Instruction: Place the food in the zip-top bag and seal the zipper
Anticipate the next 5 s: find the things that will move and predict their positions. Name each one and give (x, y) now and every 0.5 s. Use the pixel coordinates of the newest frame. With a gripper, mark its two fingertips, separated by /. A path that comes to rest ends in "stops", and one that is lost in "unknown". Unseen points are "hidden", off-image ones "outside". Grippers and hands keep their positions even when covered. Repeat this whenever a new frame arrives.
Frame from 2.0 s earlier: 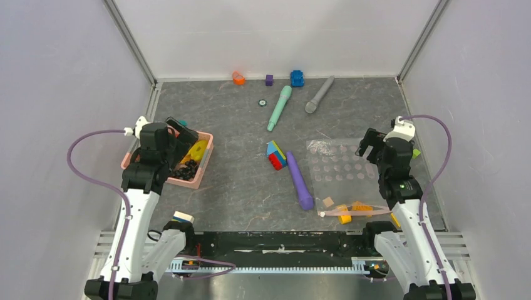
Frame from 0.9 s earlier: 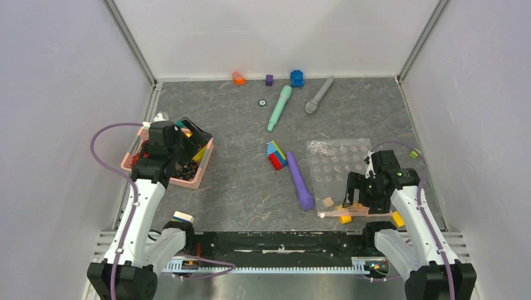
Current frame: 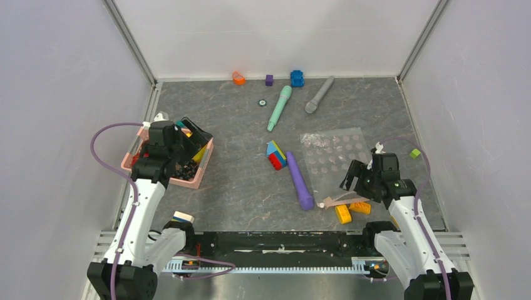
clear zip-top bag: (339, 166) (335, 160) (331, 154) (331, 154) (328, 151) (320, 144) (309, 135) (306, 131) (301, 131) (293, 126) (274, 131)
left gripper: (210, 138)/(186, 118) (221, 141)/(198, 119) (237, 145)/(218, 122) (243, 147)/(227, 121) (251, 149)/(237, 123) (275, 156)/(266, 130) (295, 161)/(292, 136) (291, 155)/(289, 147) (281, 147)/(280, 142) (273, 147)/(272, 142) (259, 150)/(257, 145)
right gripper: (342, 187)/(360, 196) (346, 176)/(358, 186) (352, 173)/(356, 180) (349, 180)/(353, 186) (348, 171)/(352, 179) (328, 155)/(331, 163) (297, 142)/(301, 149) (294, 141)/(298, 147) (293, 134)/(303, 151) (284, 131)/(294, 148) (282, 126)/(286, 134)

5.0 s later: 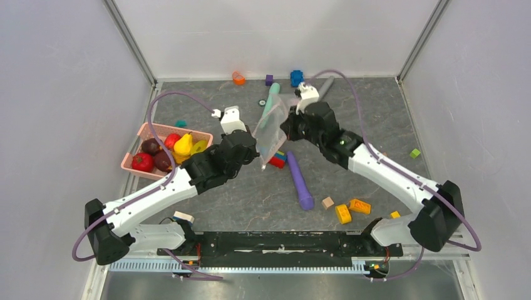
clear zip-top bag: (272, 131) (275, 119) (265, 136) (267, 139) (301, 122) (279, 138) (267, 146) (262, 144) stops
mint green toy microphone: (270, 104) (266, 104) (266, 104) (265, 104) hidden (263, 104) (260, 103) (255, 102) stops
left gripper: (257, 151)/(256, 146) (252, 139)/(250, 134) (252, 151)/(242, 132) (256, 150)/(248, 131) (285, 129)/(282, 122) (259, 143)/(258, 138) (250, 155)/(245, 134) (237, 143)/(224, 116) (211, 133)/(172, 116) (205, 139)/(174, 131) (198, 143)/(176, 138)
right gripper: (282, 125)/(285, 133) (292, 101)/(296, 110) (260, 118)/(264, 125) (254, 121)/(258, 127) (295, 100)/(298, 105) (273, 118)/(277, 123) (258, 124)/(262, 130) stops

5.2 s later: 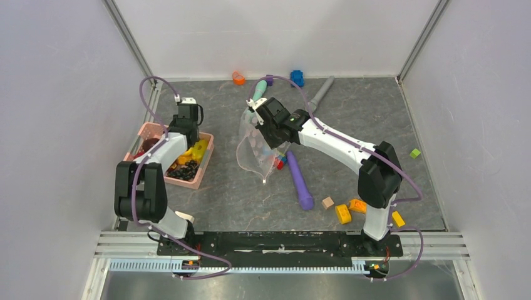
clear zip-top bag: (261, 147) (263, 148) (269, 151) (273, 153) (276, 154) (277, 154) (277, 154) (278, 155) stops
yellow pear: (183, 145) (218, 143) (248, 146) (253, 149) (262, 154) (272, 157) (275, 158) (276, 159) stops
left gripper: (195, 145)/(177, 141) (220, 147)/(214, 135) (245, 155)/(249, 136) (249, 158)/(254, 139) (248, 162)/(255, 142) (236, 155)/(234, 133) (214, 140)/(197, 117) (204, 140)/(185, 120) (198, 143)/(183, 128) (194, 151)/(191, 135) (193, 155)/(196, 139)
right gripper: (256, 125)/(261, 131) (256, 125)/(260, 131) (259, 130)/(263, 136) (260, 137)/(265, 141) (261, 141)/(266, 143) (264, 142)/(269, 145) (269, 143)/(274, 145) (271, 144)/(276, 147) (273, 145)/(278, 147) (277, 146)/(282, 148) (280, 146)/(285, 149)

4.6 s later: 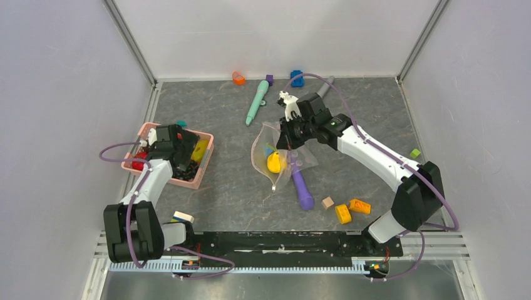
clear zip-top bag: (281, 156) (282, 156) (283, 156) (283, 156) (284, 156) (284, 156) (283, 155) (282, 153) (272, 144) (261, 143) (252, 145)
yellow pear: (275, 162) (276, 163) (276, 163) (277, 163) (277, 163) (277, 163) (277, 162) (276, 160) (271, 150) (270, 150) (265, 160)
yellow-green starfruit: (198, 150) (198, 150) (198, 150) (193, 145) (203, 130) (236, 128) (254, 142) (262, 151) (257, 135) (249, 132) (247, 146)
left gripper: (192, 155)/(195, 137) (193, 155)/(196, 140) (194, 156)/(198, 143) (189, 152)/(192, 139) (196, 138)/(201, 126) (225, 138)/(233, 127) (243, 151)/(252, 140) (253, 158)/(262, 148) (253, 144)/(258, 131) (248, 141)/(251, 127) (249, 142)/(245, 119)
right gripper: (278, 146)/(283, 148) (280, 147)/(285, 149) (282, 147)/(287, 150) (283, 148)/(288, 150) (284, 148)/(289, 150) (284, 148)/(289, 150) (282, 147)/(287, 149) (278, 144)/(283, 147) (266, 130)/(270, 134) (253, 130)/(257, 134) (253, 128)/(257, 132)

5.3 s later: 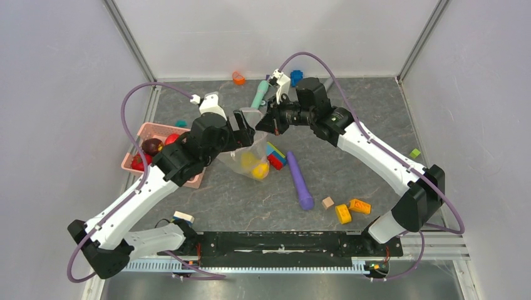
clear zip-top bag: (246, 147) (248, 145) (251, 143) (261, 136) (275, 126) stops
yellow pear: (260, 170) (256, 173) (253, 176) (259, 170) (268, 161) stops
yellow-green starfruit: (248, 160) (246, 161) (243, 162) (252, 155) (265, 144) stops
bunch of dark grapes: hidden hidden (185, 171) (185, 171) (185, 171) (185, 171) (185, 171) (186, 168) (187, 166) (189, 165) (192, 162)
pink plastic basket: (168, 155) (168, 155) (168, 155) (168, 155) (168, 155) (168, 155) (168, 155) (170, 153) (172, 151) (173, 150) (177, 147)
lumpy orange toy food: hidden hidden (187, 153) (187, 153) (187, 153) (188, 154) (189, 154) (191, 152) (193, 150) (195, 149) (197, 147)
left gripper: (251, 143)/(241, 112) (238, 139)/(221, 109) (224, 135)/(202, 105) (215, 132)/(196, 111) (204, 139)/(185, 130) (201, 143)/(183, 146) (201, 146)/(184, 153) (200, 145)/(185, 152) (200, 145)/(187, 152) (203, 145)/(190, 152) (208, 142)/(194, 149)
right gripper: (256, 126)/(261, 129) (265, 125)/(269, 129) (274, 124)/(278, 128) (284, 114)/(287, 118) (293, 98)/(297, 103) stops

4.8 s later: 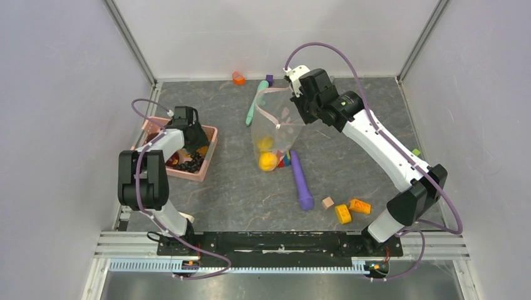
clear zip-top bag: (275, 127) (275, 127) (275, 128) (275, 128) (275, 128) (275, 128) (275, 128) (270, 130) (264, 133) stops
bunch of dark grapes: (190, 164) (195, 158) (194, 158) (194, 158) (194, 158) (195, 159) (194, 144) (213, 115) (247, 99) (266, 112) (266, 128)
lumpy orange toy food: (196, 148) (199, 144) (202, 143) (202, 143) (202, 143) (205, 142) (204, 143) stops
left gripper: (206, 144)/(192, 152) (212, 138)/(200, 144) (208, 144)/(196, 148) (206, 136)/(188, 144) (209, 146)/(191, 154) (207, 151)/(192, 157) (202, 139)/(191, 146) (210, 111)/(206, 120) (242, 94)/(238, 102) (262, 105)/(258, 113) (265, 118)/(261, 124)
right gripper: (293, 99)/(296, 104) (293, 99)/(296, 104) (295, 99)/(298, 104) (295, 100)/(298, 105) (294, 100)/(298, 105) (294, 100)/(297, 105) (293, 101)/(296, 106) (288, 104)/(291, 110) (283, 110)/(286, 117) stops

